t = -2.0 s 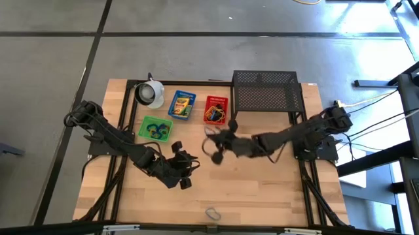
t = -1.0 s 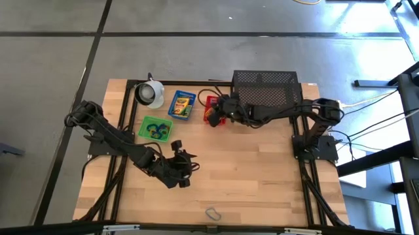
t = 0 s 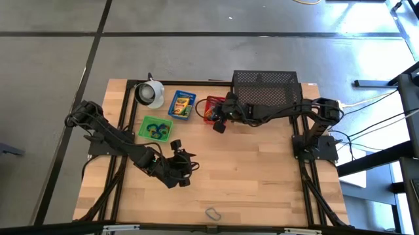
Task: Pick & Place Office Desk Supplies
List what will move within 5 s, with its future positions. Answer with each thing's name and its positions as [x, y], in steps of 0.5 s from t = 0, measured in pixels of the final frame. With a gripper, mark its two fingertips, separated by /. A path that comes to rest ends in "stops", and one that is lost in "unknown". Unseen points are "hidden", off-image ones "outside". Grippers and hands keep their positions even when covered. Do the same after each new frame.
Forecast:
light blue rubber band: [213, 213] [213, 213] [213, 213] [213, 213] [213, 213] [213, 213] [213, 213] [214, 214] [216, 200] [218, 176] [217, 158]
robot's left gripper: [196, 156]/[198, 163] [196, 156]/[198, 163] [196, 156]/[198, 163] [196, 156]/[198, 163] [197, 167]/[198, 175] [202, 201]/[199, 211] [208, 206]/[203, 216] [211, 209]/[207, 216] [209, 207]/[209, 207] [213, 177]/[213, 178] [210, 165]/[210, 165]
robot's right gripper: [213, 110]/[213, 109] [213, 112]/[215, 107] [213, 115]/[216, 106] [216, 119]/[220, 110] [229, 175]/[228, 166] [234, 192]/[234, 182] [234, 193]/[233, 182] [233, 192]/[233, 182] [233, 192]/[233, 182] [231, 186]/[231, 175] [230, 183]/[231, 172]

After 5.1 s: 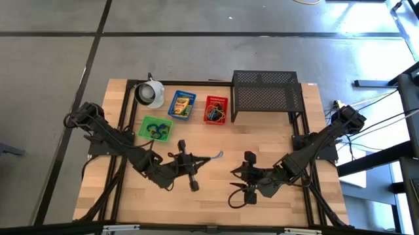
light blue rubber band: [217, 155] [215, 114] hidden hidden hidden [216, 113] [216, 113] [215, 113] [215, 113] [215, 113] hidden
robot's left gripper: [210, 159]/[210, 159] [211, 120]/[211, 120] [214, 109]/[214, 109] [215, 112]/[215, 112] [214, 111]/[218, 114] [212, 117]/[216, 121] [202, 130]/[205, 136] [189, 149]/[191, 155] [186, 154]/[188, 161] stops
robot's right gripper: [230, 183]/[231, 172] [230, 183]/[231, 172] [230, 183]/[231, 172] [230, 183]/[230, 172] [230, 183]/[230, 172] [232, 185]/[232, 174] [232, 188]/[231, 177] [228, 190]/[227, 178] [216, 152]/[218, 142] [212, 133]/[216, 125] [208, 127]/[212, 119]

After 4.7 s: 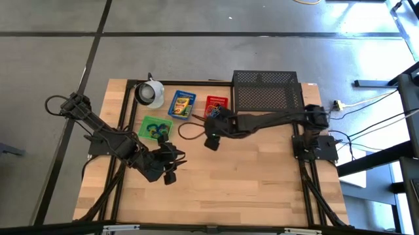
red plastic basket: [215, 110] [215, 110] [216, 109] [217, 108] [214, 112] [226, 114] [247, 114] [267, 103] [287, 93] [292, 89] [293, 89]
robot's right gripper: [208, 131]/[212, 123] [209, 126]/[212, 118] [210, 123]/[212, 116] [211, 123]/[212, 118] [212, 122]/[212, 122] [212, 137]/[212, 137] [249, 132]/[249, 132] [272, 120]/[272, 120] [280, 108]/[280, 107] [285, 102]/[285, 102] [285, 102]/[285, 99]

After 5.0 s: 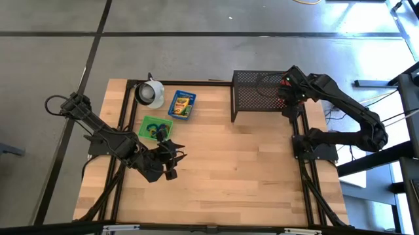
blue basket with crayon boxes: [182, 105] [182, 105] [182, 105] [182, 105] [182, 105] [182, 105] [182, 105] [182, 105] [190, 115] [198, 124] [207, 134]
robot's left gripper: [185, 147]/[187, 154] [185, 146]/[187, 153] [185, 146]/[187, 153] [185, 146]/[187, 153] [185, 143]/[187, 150] [177, 119]/[180, 126] [183, 113]/[185, 120] [183, 113]/[185, 120] [187, 118]/[187, 120] [199, 125]/[199, 125] [203, 157]/[203, 157]
robot's right gripper: [285, 102]/[285, 99] [285, 102]/[287, 97] [285, 101]/[288, 95] [281, 90]/[287, 87] [265, 84]/[270, 81] [252, 100]/[256, 95] [246, 109]/[250, 103] [244, 111]/[248, 106] [244, 111]/[248, 106] [244, 112]/[248, 106] [243, 119]/[247, 113]

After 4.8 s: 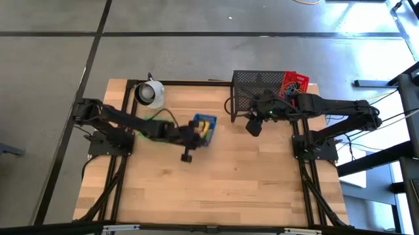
blue basket with crayon boxes: [202, 130] [214, 140] [224, 147] [225, 146] [225, 146] [225, 146] [225, 146] [226, 147] [227, 155] [234, 146] [244, 117]
robot's left gripper: [204, 143]/[204, 143] [211, 165]/[211, 166] [230, 161]/[230, 162] [229, 157]/[230, 163] [194, 152]/[195, 158] [182, 153]/[183, 158] [181, 146]/[184, 151] stops
robot's right gripper: [244, 115]/[247, 110] [243, 125]/[246, 119] [244, 136]/[246, 129] [243, 138]/[246, 132] [235, 162]/[235, 155] [222, 166]/[222, 159] [219, 165]/[220, 159] [223, 166]/[223, 163] [226, 170]/[226, 170] [231, 169]/[231, 169] [242, 132]/[242, 132]

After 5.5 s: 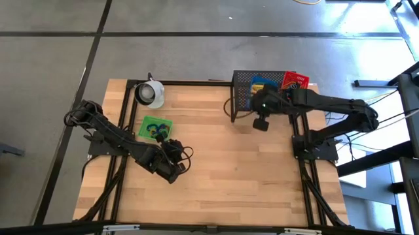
blue basket with crayon boxes: [262, 95] [270, 87] [272, 84] [273, 85] [271, 86] stops
robot's left gripper: [181, 144]/[183, 149] [180, 144]/[183, 149] [180, 144]/[183, 149] [180, 143]/[183, 148] [180, 143]/[183, 148] [180, 143]/[183, 148] [180, 143]/[183, 148] [181, 143]/[183, 148] [181, 141]/[184, 146] [162, 144]/[164, 149] [158, 139]/[159, 144]
robot's right gripper: [254, 108]/[254, 107] [262, 100]/[262, 99] [265, 96]/[265, 96] [266, 98]/[266, 98] [263, 100]/[263, 99] [264, 101]/[265, 97] [265, 102]/[266, 95] [266, 106]/[267, 99] [267, 104]/[268, 97] [252, 116]/[255, 108] [246, 126]/[248, 118]

